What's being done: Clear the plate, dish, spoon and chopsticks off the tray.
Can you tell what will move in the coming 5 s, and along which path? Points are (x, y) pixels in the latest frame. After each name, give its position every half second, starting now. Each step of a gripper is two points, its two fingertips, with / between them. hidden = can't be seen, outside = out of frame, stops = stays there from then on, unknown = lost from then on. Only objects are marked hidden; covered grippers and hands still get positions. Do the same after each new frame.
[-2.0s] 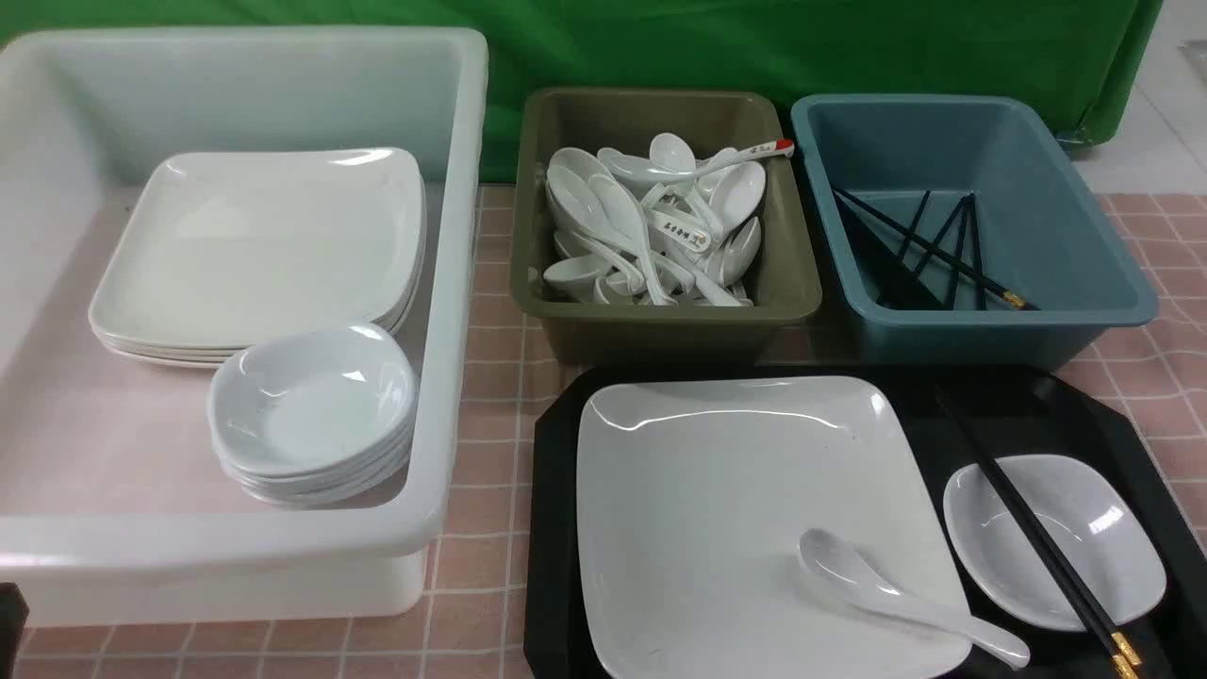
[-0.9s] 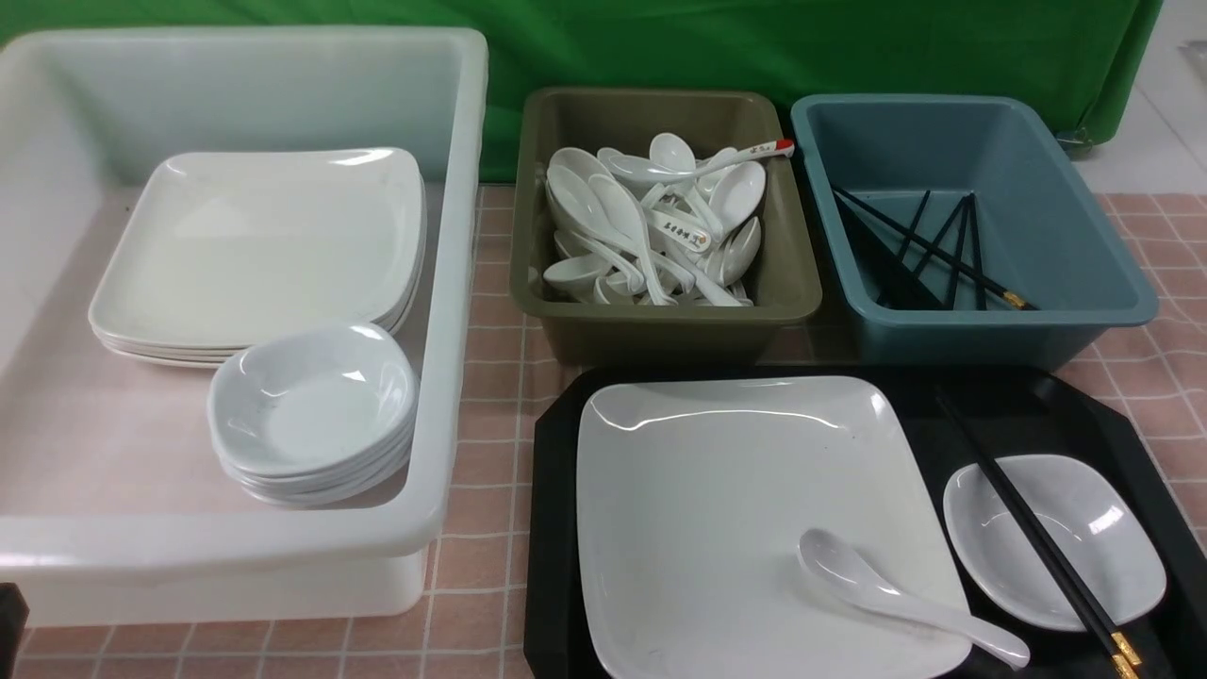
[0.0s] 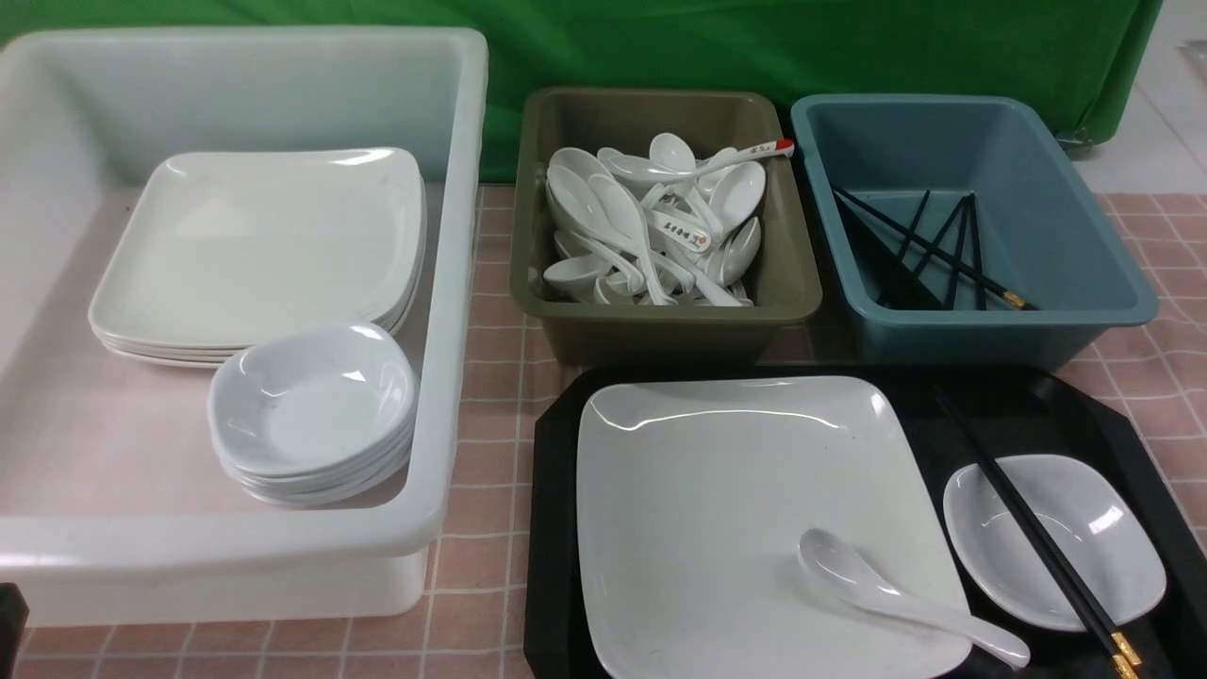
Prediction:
black chopsticks: (1039, 536) (1039, 536) (1039, 536) (1039, 536) (1032, 444) (1013, 216) (973, 128) (903, 251) stops
robot's right gripper: outside outside (1102, 534)/(1169, 526) (1022, 562)/(1080, 547) (1062, 570)/(1085, 564) (1062, 134)/(1089, 132) (929, 139)/(961, 138) (991, 170)/(1000, 169) (1174, 300)/(1180, 299) (905, 639)/(950, 595) (882, 634)/(918, 582)

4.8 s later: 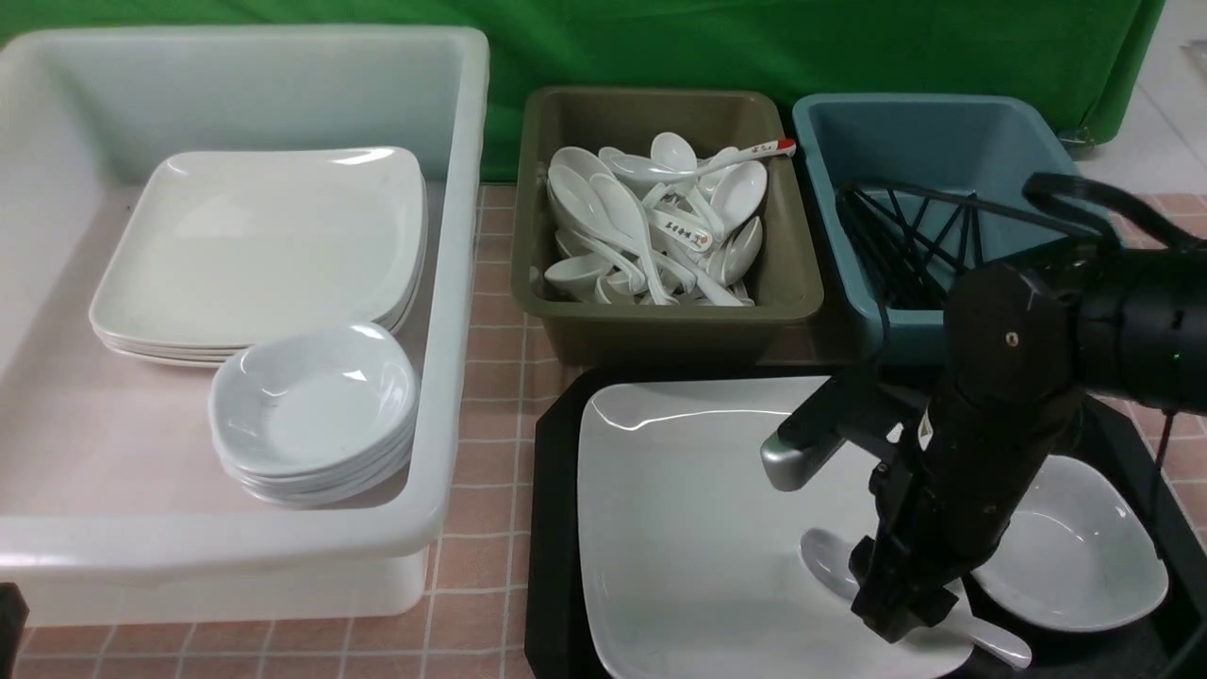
white soup spoon: (905, 596) (911, 600) (832, 392) (748, 319) (664, 245) stops
robot's left gripper: outside/(12, 604) outside/(12, 604) outside/(13, 604) outside/(12, 604) outside/(12, 604) outside/(12, 604) (20, 576)/(23, 549) (21, 560)/(0, 530) (71, 497)/(71, 497) (211, 583)/(212, 583) (211, 575)/(214, 574)
robot's right gripper: (879, 623)/(917, 571) (886, 622)/(907, 592) (805, 419)/(833, 396) (653, 115)/(700, 107) (761, 75)/(768, 73) (1111, 121)/(1116, 118) outside outside (1195, 643)/(1201, 640) (1051, 634)/(1108, 589) (982, 620)/(1024, 567)

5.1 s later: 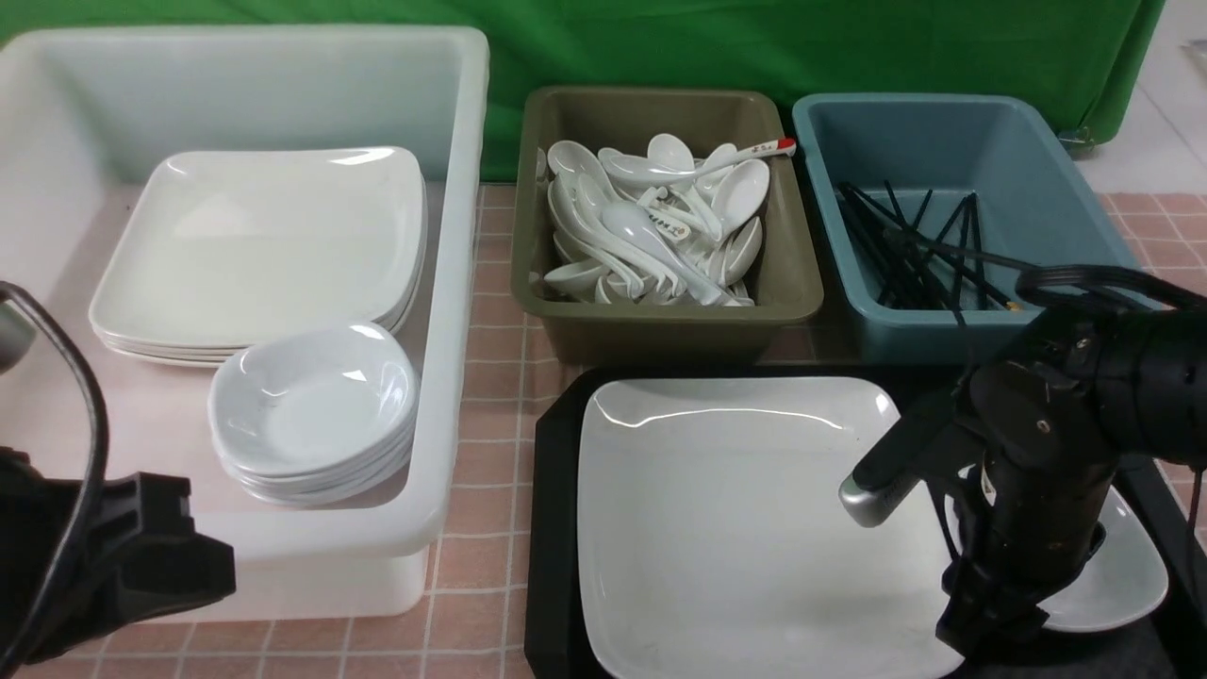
small white dish: (1058, 543) (967, 404) (715, 284) (323, 270) (296, 374) (303, 388) stops
robot's left gripper: (211, 575)/(214, 574) (207, 556)/(213, 554) outside outside outside outside (39, 447)/(54, 441) (360, 318)/(365, 316) (599, 617)/(613, 628) (639, 649)/outside (647, 644)/outside
robot's right gripper: (985, 627)/(1023, 575) (1037, 551)/(1045, 542) (686, 257)/(693, 247) (288, 316)/(292, 303) (309, 398)/(316, 360) (377, 356)/(394, 287) (779, 143)/(783, 139) outside outside stops

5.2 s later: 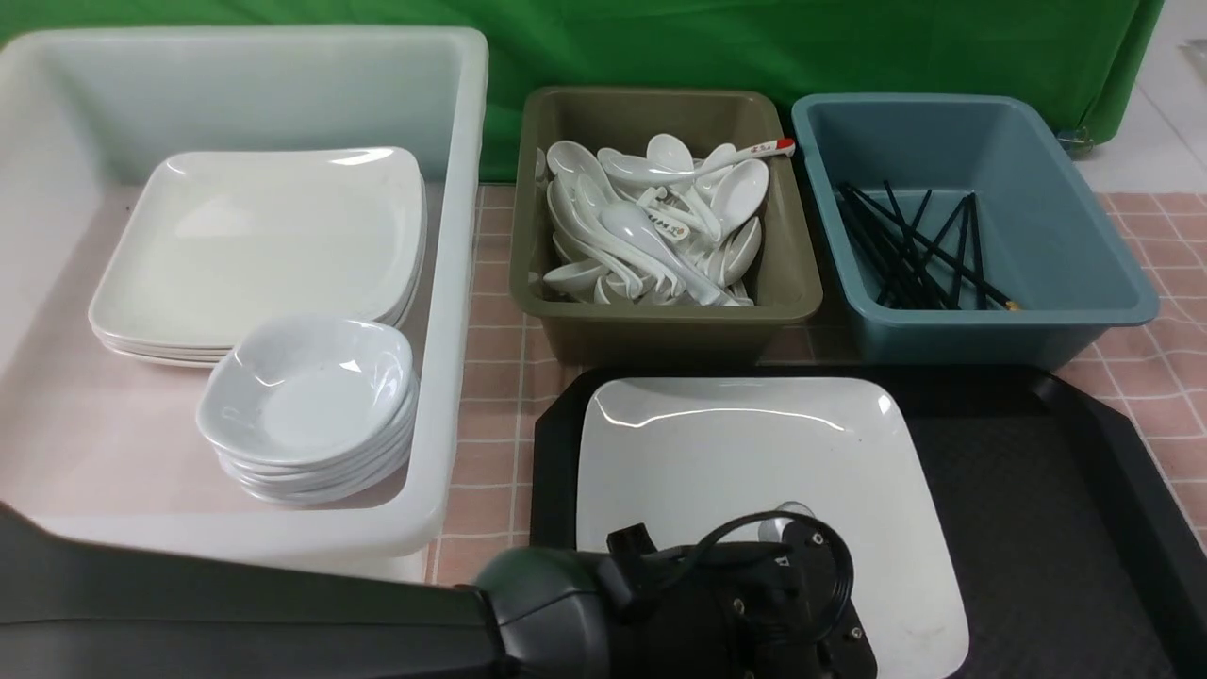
white square plate: (768, 532) (794, 527) (817, 556) (804, 556) (799, 556) (793, 562) (787, 567) (791, 565) (805, 561) (862, 551) (884, 543)
robot's left gripper: (652, 647)/outside outside outside (777, 666)/outside outside (636, 677)/(648, 672) outside outside outside (696, 669)/(743, 654) (735, 605)/(743, 603)

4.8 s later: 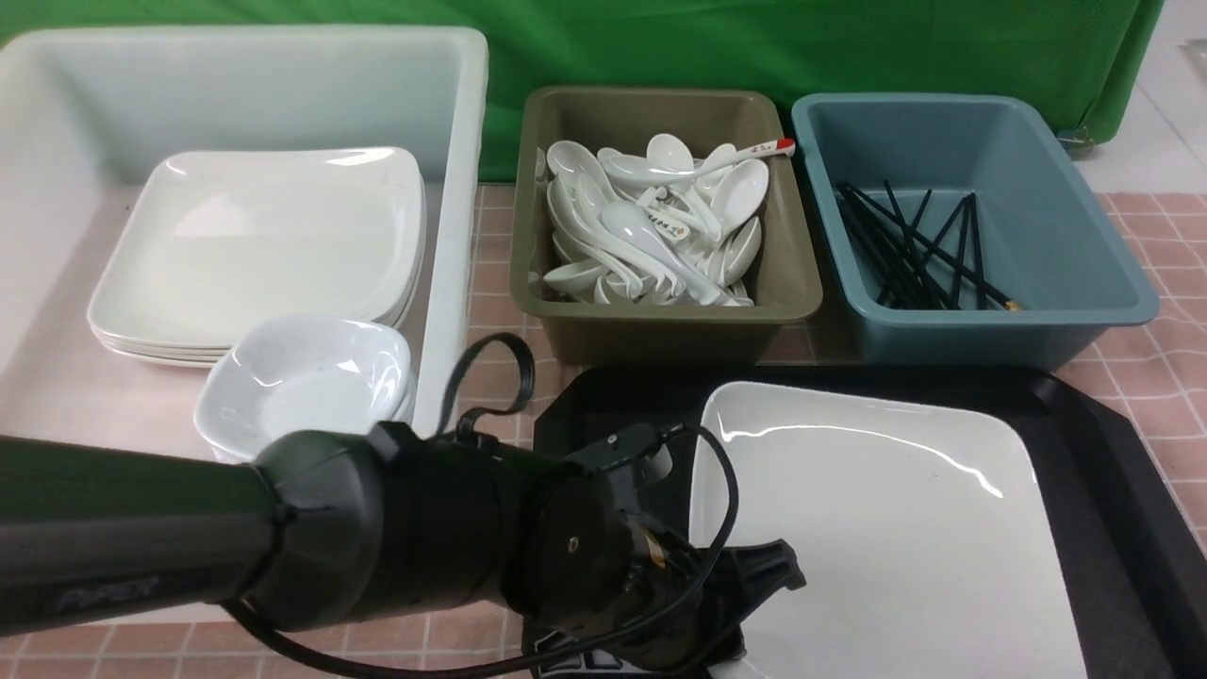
white square plate: (881, 549) (888, 535) (711, 231) (396, 37) (160, 29) (181, 117) (222, 196) (263, 193) (271, 236) stops
robot's left gripper: (714, 652)/(738, 643) (723, 599)/(731, 597) (630, 303)/(638, 299) (26, 89)/(33, 82) outside (30, 183)/(34, 178) (67, 243)/(71, 239) (118, 243)/(123, 239) (84, 281)/(122, 253) (99, 194)/(101, 193) (226, 170)/(226, 170)

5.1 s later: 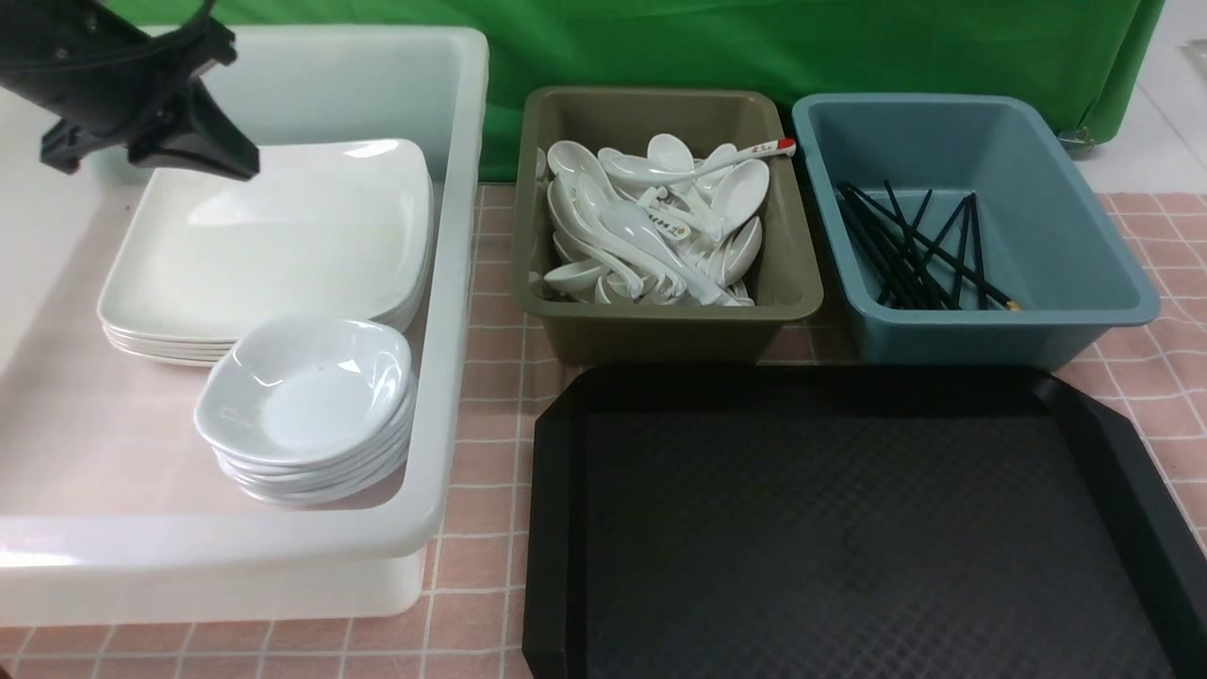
robot's left gripper: (252, 172)/(252, 172) (264, 146)/(265, 145) (224, 131)/(225, 130) (198, 214)/(199, 214) (125, 408)/(126, 408) (22, 408)/(23, 408) outside outside outside outside outside

